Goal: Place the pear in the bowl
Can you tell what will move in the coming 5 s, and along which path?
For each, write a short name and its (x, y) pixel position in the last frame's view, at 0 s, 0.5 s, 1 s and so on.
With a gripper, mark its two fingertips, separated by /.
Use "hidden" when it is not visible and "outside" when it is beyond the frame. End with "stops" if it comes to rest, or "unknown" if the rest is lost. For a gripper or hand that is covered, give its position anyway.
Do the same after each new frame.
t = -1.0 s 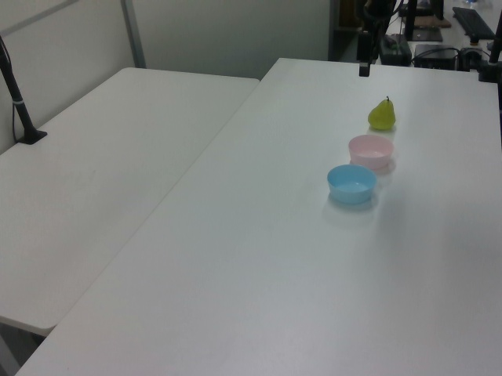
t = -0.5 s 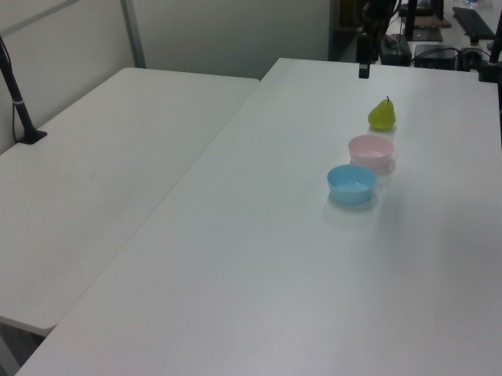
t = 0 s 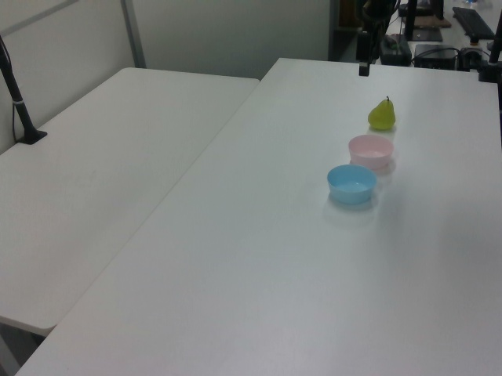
green pear: (382, 116) (382, 116) (382, 116) (382, 116) (382, 116) (383, 114) (387, 108) (398, 93) (390, 107) (378, 129) (369, 140)
gripper: (374, 59)/(364, 75) (375, 54)/(367, 69) (379, 64)/(374, 79) (383, 86)/(380, 101) (386, 99)/(384, 114) (387, 109)/(386, 122) (389, 105)/(388, 116) (406, 85)/(405, 95) (394, 103)/(390, 114) (382, 125)/(379, 137) (372, 136)/(368, 148)

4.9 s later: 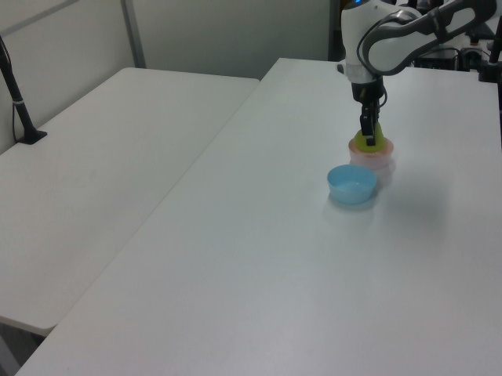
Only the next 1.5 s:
gripper: (374, 133)/(371, 145) (371, 140)/(367, 152) (370, 105)/(364, 122) (362, 68)/(355, 86)

